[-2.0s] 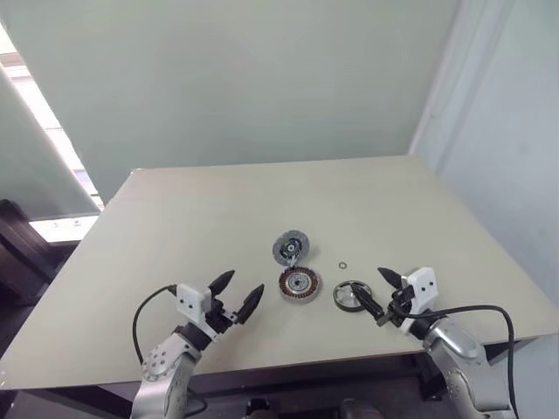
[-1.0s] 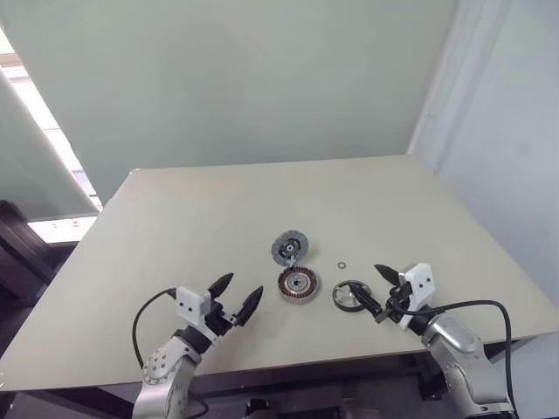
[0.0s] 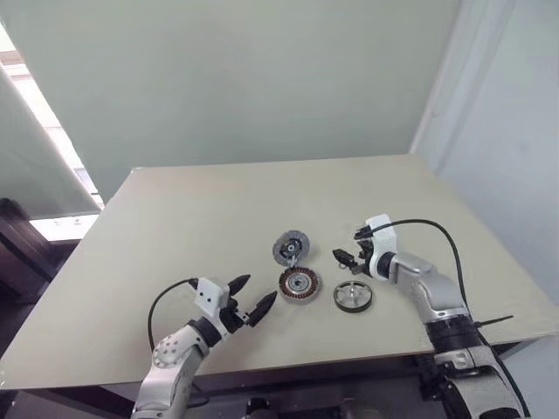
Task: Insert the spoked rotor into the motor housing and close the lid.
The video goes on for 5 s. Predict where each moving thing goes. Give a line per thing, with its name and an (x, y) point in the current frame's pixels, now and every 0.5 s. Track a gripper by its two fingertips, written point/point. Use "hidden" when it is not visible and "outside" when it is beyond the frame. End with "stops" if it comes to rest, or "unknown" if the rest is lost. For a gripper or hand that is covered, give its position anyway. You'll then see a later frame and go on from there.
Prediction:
small metal washer: (342, 265) (342, 265) (342, 265) (342, 265) (340, 265) (333, 261) (307, 264) (299, 278) (297, 282) stops
left gripper: (251, 275)/(278, 291) (249, 276)/(276, 293) (247, 278)/(273, 295) (247, 277)/(274, 295) (247, 278)/(274, 295) (248, 277)/(275, 294) (246, 277)/(273, 295) (243, 285)/(270, 304) stops
right gripper: (333, 251)/(359, 242) (333, 259)/(356, 251) (334, 267)/(353, 261) (329, 267)/(349, 261) (337, 266)/(342, 264) (330, 262)/(335, 259) (305, 264)/(310, 262) (296, 278)/(301, 275) (294, 282)/(300, 279) (294, 283)/(300, 280) (289, 286)/(299, 276)

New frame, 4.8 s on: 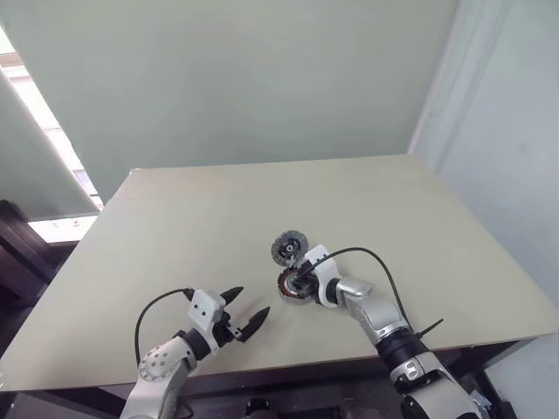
spoked rotor: hidden hidden hidden hidden hidden (353, 295) (353, 295) (353, 295) (352, 296) (349, 294) (333, 281)
left gripper: (244, 287)/(270, 306) (245, 287)/(271, 306) (246, 287)/(271, 307) (246, 287)/(272, 307) (247, 287)/(272, 307) (249, 288)/(275, 307) (255, 286)/(280, 307) stops
right gripper: (294, 284)/(300, 280) (280, 289)/(299, 271) (288, 286)/(299, 275) (293, 284)/(300, 279) (307, 273)/(315, 268) (329, 270)/(340, 264) (361, 275)/(375, 279) (373, 278)/(386, 301) (358, 282)/(369, 302) (353, 286)/(359, 298) (341, 277)/(344, 285)

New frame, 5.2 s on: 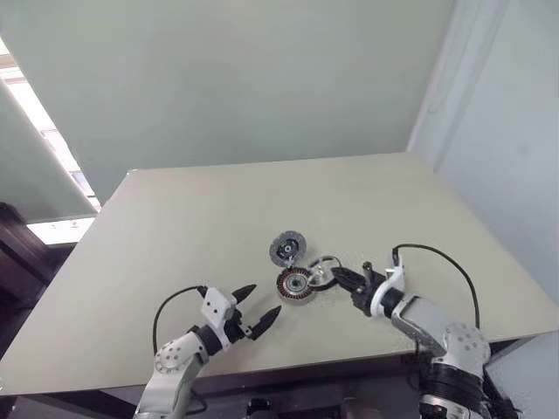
spoked rotor: (323, 273) (289, 270) (288, 274) (288, 279) (289, 279) (291, 278) (293, 278) (293, 278) (296, 284) stops
right gripper: (332, 269)/(335, 278) (299, 265)/(303, 274) (296, 270)/(300, 278) (294, 274)/(297, 282) (296, 273)/(300, 280) (297, 272)/(301, 279) (299, 271)/(302, 278) (296, 263)/(303, 276) (307, 274)/(310, 280) (294, 284)/(299, 280) (287, 271)/(293, 266)

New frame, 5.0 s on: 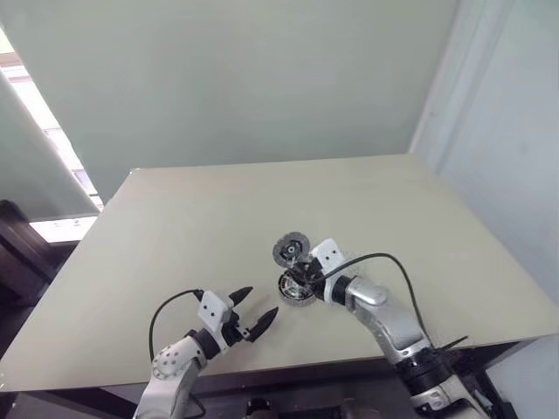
spoked rotor: (297, 284) (297, 284) (297, 284) (298, 283) (298, 289) (293, 302) (283, 303) (287, 299) stops
motor housing with copper coils: (299, 287) (299, 287) (299, 287) (299, 286) (298, 292) (294, 305) (284, 306) (288, 301) stops
round gray motor lid: (291, 250) (291, 250) (291, 250) (295, 252) (303, 261) (308, 270) (312, 276) (316, 272) (308, 272) stops
left gripper: (253, 287)/(279, 306) (253, 288)/(278, 308) (252, 289)/(277, 310) (254, 290)/(278, 310) (249, 291)/(275, 310) (237, 295)/(263, 314) (228, 306)/(254, 324) (229, 303)/(255, 320) stops
right gripper: (287, 271)/(293, 266) (294, 295)/(303, 273) (302, 312)/(306, 279) (300, 304)/(302, 274) (296, 305)/(301, 278) (287, 317)/(300, 291) (271, 316)/(295, 292) (273, 310)/(300, 288) (254, 318)/(307, 281) (285, 326)/(297, 280) (289, 327)/(293, 283)

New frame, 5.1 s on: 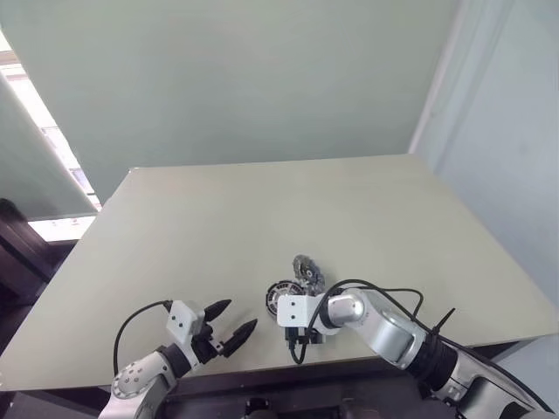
spoked rotor: (286, 299) (287, 298) (284, 312) stops
motor housing with copper coils: (286, 301) (288, 300) (285, 315) stops
round gray motor lid: (309, 275) (315, 280) (317, 294) (315, 296) (314, 298) (305, 301) (289, 307) (288, 309) (288, 310) stops
left gripper: (231, 300)/(258, 319) (232, 299)/(258, 318) (232, 300)/(259, 319) (231, 301)/(257, 319) (230, 301)/(256, 319) (232, 304)/(251, 317) (238, 309)/(241, 312) (240, 308)/(242, 311) stops
right gripper: (288, 327)/(293, 284) (287, 315)/(290, 286) (279, 329)/(290, 299) (275, 312)/(293, 287) (272, 291)/(296, 273) (288, 276)/(311, 256) (286, 310)/(307, 281) (284, 312)/(302, 284) (283, 315)/(297, 286) (281, 318)/(293, 290) (277, 325)/(288, 296)

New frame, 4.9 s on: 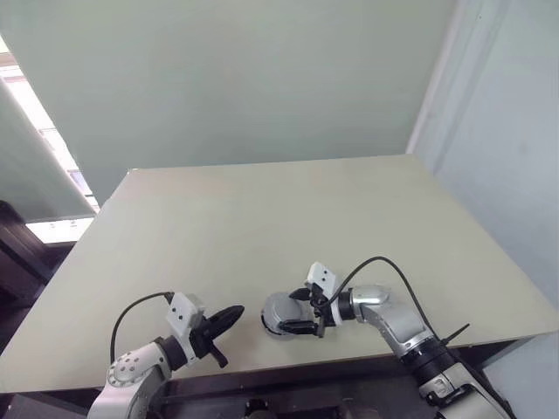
left gripper: (243, 306)/(245, 308) (242, 307)/(244, 310) (243, 308)/(245, 311) (246, 309)/(248, 312) (249, 311)/(251, 313) (249, 310)/(251, 312) (251, 309)/(252, 312) (261, 308)/(262, 311) (269, 306)/(270, 309) stops
right gripper: (278, 326)/(288, 296) (276, 323)/(288, 297) (274, 322)/(289, 297) (272, 323)/(288, 299) (272, 323)/(285, 299) (273, 323)/(285, 299) (274, 324)/(285, 299) (275, 324)/(285, 299) (276, 324)/(286, 299) (277, 322)/(290, 299) (280, 307)/(301, 292)

